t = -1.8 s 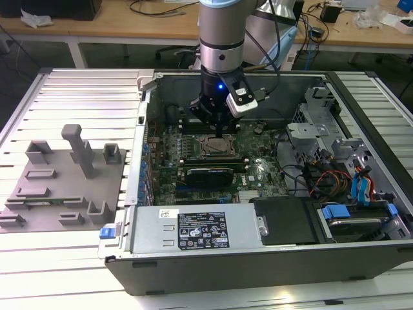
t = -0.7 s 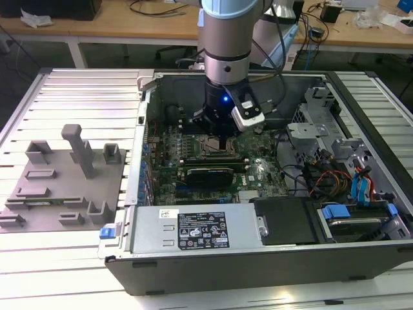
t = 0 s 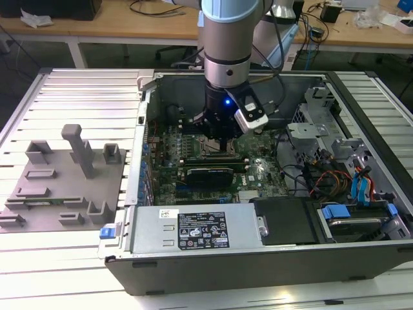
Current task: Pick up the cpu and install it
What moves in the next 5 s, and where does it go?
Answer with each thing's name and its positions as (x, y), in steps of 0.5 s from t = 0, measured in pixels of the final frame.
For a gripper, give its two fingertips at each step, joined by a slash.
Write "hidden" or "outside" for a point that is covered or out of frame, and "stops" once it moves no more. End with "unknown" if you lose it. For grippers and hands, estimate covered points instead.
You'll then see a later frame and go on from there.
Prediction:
gripper: (223, 150)/(222, 150) (220, 150)/(220, 150) (220, 150)/(220, 150) (220, 150)/(220, 151) (220, 151)/(219, 151) (219, 151)/(219, 151) (218, 151)/(218, 151) (217, 151)/(217, 151) stops

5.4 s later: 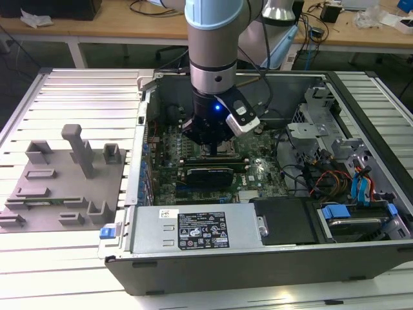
gripper: (212, 154)/(212, 154) (206, 155)/(206, 155) (205, 155)/(205, 155) (203, 154)/(203, 154) (205, 155)/(204, 155) (206, 155)/(206, 155) (206, 156)/(206, 156) (205, 156)/(205, 156) (204, 156)/(203, 156) stops

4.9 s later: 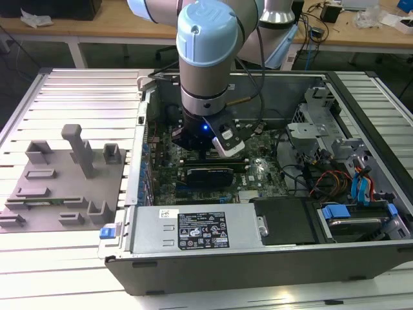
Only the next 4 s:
gripper: (202, 156)/(201, 156) (201, 156)/(200, 156) (200, 156)/(200, 156) (199, 156)/(199, 156) (199, 153)/(199, 153) (201, 143)/(200, 143) (207, 143)/(207, 143) (218, 143)/(218, 143) (220, 138)/(220, 138)

